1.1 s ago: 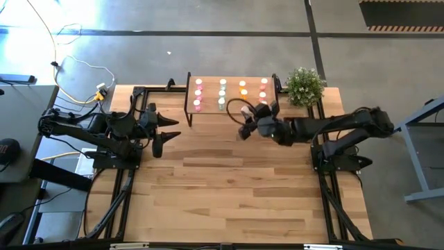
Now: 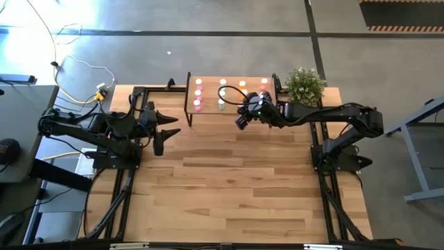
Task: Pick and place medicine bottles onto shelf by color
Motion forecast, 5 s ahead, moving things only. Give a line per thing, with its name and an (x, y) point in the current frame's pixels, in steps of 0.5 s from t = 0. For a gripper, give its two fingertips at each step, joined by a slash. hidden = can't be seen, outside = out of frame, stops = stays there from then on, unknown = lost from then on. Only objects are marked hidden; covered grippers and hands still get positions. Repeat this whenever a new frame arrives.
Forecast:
robot's left gripper: (179, 120)/(181, 129) (179, 120)/(181, 129) (179, 120)/(181, 129) (179, 120)/(181, 129) (176, 123)/(178, 132) (172, 134)/(173, 143) (173, 139)/(173, 148) (172, 130)/(174, 138) stops
robot's right gripper: (239, 107)/(242, 104) (240, 106)/(244, 102) (239, 107)/(244, 102) (240, 105)/(246, 100) (245, 96)/(251, 92) (255, 100)/(259, 94) (282, 96)/(287, 90) (278, 119)/(281, 114) (279, 123)/(282, 118) (283, 122)/(286, 117) (282, 123)/(286, 118)

